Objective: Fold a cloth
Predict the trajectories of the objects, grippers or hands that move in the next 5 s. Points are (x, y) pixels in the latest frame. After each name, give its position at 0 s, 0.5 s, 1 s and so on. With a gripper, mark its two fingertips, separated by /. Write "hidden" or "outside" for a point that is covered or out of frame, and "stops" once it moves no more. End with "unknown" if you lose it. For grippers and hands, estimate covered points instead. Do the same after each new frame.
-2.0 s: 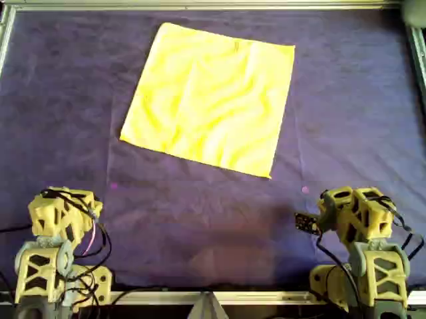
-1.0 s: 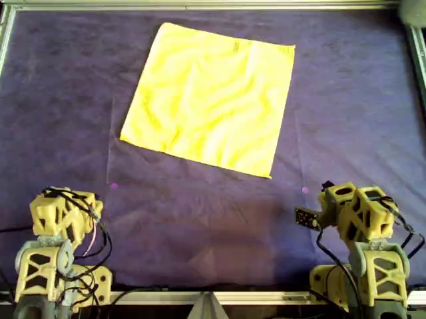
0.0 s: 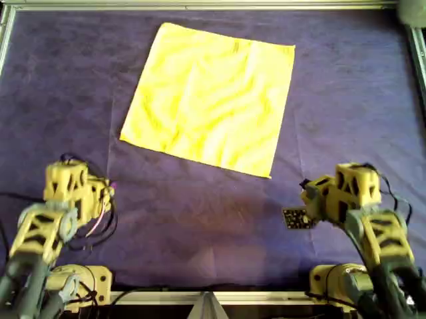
yellow cloth: (212, 98) (212, 98) (212, 98) (212, 98) (212, 98) (212, 98) (212, 98) (214, 100) (216, 102) (213, 110) (207, 116)
left gripper: (105, 187)/(112, 187) (115, 165)/(121, 170) (120, 144)/(125, 154) (120, 140)/(126, 149) (122, 130)/(127, 139) (127, 125)/(131, 132) (133, 120)/(136, 124) (142, 124)/(145, 128) (151, 128)/(154, 132) (142, 144)/(144, 148) (135, 157)/(138, 161)
right gripper: (305, 180)/(300, 185) (282, 177)/(279, 182) (270, 171)/(272, 177) (256, 160)/(266, 167) (260, 150)/(268, 158) (260, 150)/(268, 158) (260, 150)/(268, 158) (264, 148)/(269, 154) (268, 147)/(270, 151) (286, 145)/(288, 149) (290, 144)/(291, 148)

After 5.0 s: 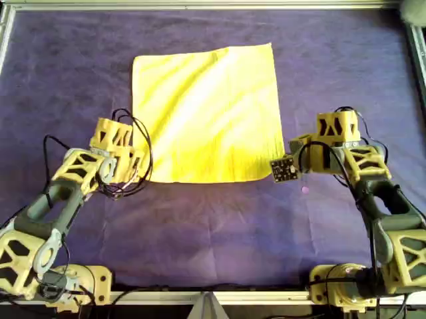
yellow cloth: (207, 116) (208, 104) (208, 102) (208, 109) (208, 113) (208, 114) (208, 114) (208, 114) (208, 114) (207, 109) (207, 99)
left gripper: (135, 157)/(138, 161) (138, 108)/(140, 112) (137, 111)/(140, 115) (136, 132)/(139, 136) (138, 145)/(141, 149) (138, 150)/(141, 154) (138, 150)/(141, 154) (138, 150)/(141, 154) (138, 150)/(141, 154) (140, 139)/(143, 143) (144, 111)/(147, 115)
right gripper: (290, 144)/(291, 148) (286, 113)/(284, 118) (294, 122)/(291, 129) (290, 146)/(292, 152) (282, 163)/(288, 169) (276, 167)/(283, 173) (271, 163)/(279, 170) (269, 160)/(277, 168) (273, 156)/(279, 161) (277, 136)/(278, 140) (271, 108)/(270, 112)

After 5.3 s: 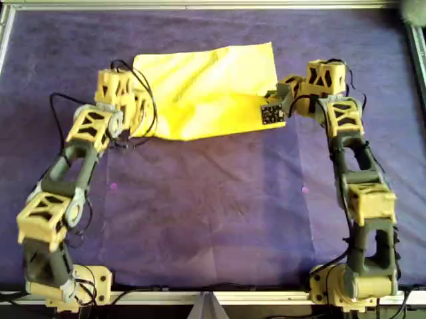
yellow cloth: (206, 93) (206, 85) stops
left gripper: (146, 96)/(149, 100) (142, 68)/(146, 71) (141, 62)/(148, 64) (106, 50)/(117, 59) (69, 38)/(84, 54) (45, 85)/(61, 103) (57, 150)/(71, 162) (88, 159)/(96, 166) (103, 165)/(107, 168) (110, 151)/(115, 155) (122, 124)/(128, 132)
right gripper: (268, 92)/(266, 96) (267, 66)/(264, 69) (268, 58)/(264, 63) (278, 57)/(276, 66) (290, 55)/(288, 70) (308, 97)/(307, 113) (320, 150)/(318, 163) (320, 149)/(318, 159) (318, 145)/(316, 152) (301, 132)/(300, 139) (278, 114)/(280, 121)

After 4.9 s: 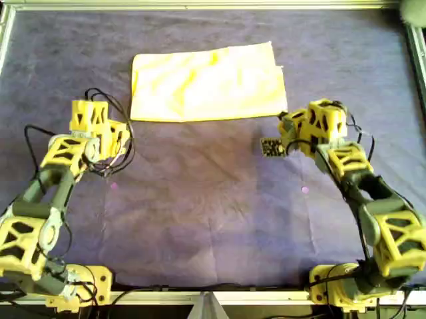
yellow cloth: (208, 84) (208, 84) (208, 84) (207, 85) (207, 85) (206, 91) (208, 108) (215, 133) (217, 148) (215, 154) (207, 161)
left gripper: (122, 126)/(127, 134) (129, 111)/(134, 120) (138, 104)/(143, 112) (142, 103)/(146, 108) (142, 104)/(145, 108) (139, 111)/(142, 115) (136, 124)/(139, 128) (137, 146)/(140, 150) (140, 162)/(142, 166) (137, 165)/(139, 169) (126, 176)/(129, 179)
right gripper: (280, 115)/(281, 123) (272, 105)/(275, 112) (270, 98)/(274, 106) (271, 98)/(274, 105) (272, 98)/(274, 102) (275, 98)/(276, 102) (280, 112)/(281, 116) (287, 141)/(288, 146) (290, 157)/(291, 162) (288, 165)/(290, 170) (289, 180)/(290, 185)

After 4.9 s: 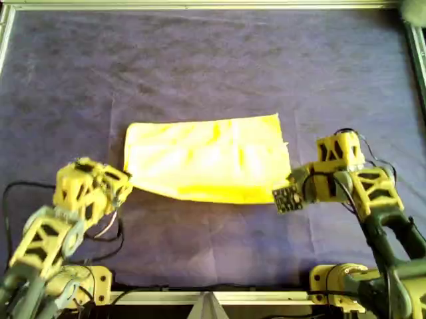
yellow cloth: (208, 160) (204, 165) (204, 165) (204, 165) (204, 165) (205, 165) (207, 164) (210, 164) (197, 166) (183, 169) (179, 169)
left gripper: (126, 173)/(130, 176) (124, 187)/(128, 190) (124, 191)/(128, 195) (124, 191)/(128, 195) (124, 191)/(128, 195) (113, 189)/(117, 191) (95, 184)/(100, 186) (77, 179)/(82, 181) (74, 177)/(79, 179) stops
right gripper: (289, 175)/(290, 181) (292, 197)/(292, 204) (296, 185)/(296, 193) (287, 183)/(286, 190) (278, 181)/(276, 186) (277, 174)/(274, 178) (280, 163)/(278, 168) (284, 153)/(281, 157) (229, 156)/(227, 160) (165, 178)/(164, 182) (145, 181)/(146, 185)

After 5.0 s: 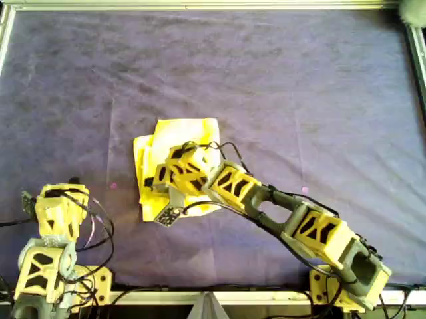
left gripper: (74, 177)/(79, 179) (73, 177)/(78, 178) (88, 171)/(93, 173) (90, 171)/(95, 172) (88, 173)/(94, 175) (90, 179)/(95, 181) (100, 186)/(103, 189) (98, 193)/(101, 195) (93, 200)/(97, 202) (89, 205)/(93, 207) (89, 205)/(93, 207)
right gripper: (145, 181)/(146, 185) (162, 156)/(163, 160) (281, 108)/(282, 114) (346, 123)/(345, 129) (346, 146)/(342, 152) (343, 154)/(338, 158) (343, 156)/(338, 160) (344, 170)/(339, 173) (345, 187)/(340, 190) (345, 200)/(341, 203) (345, 200)/(341, 203)

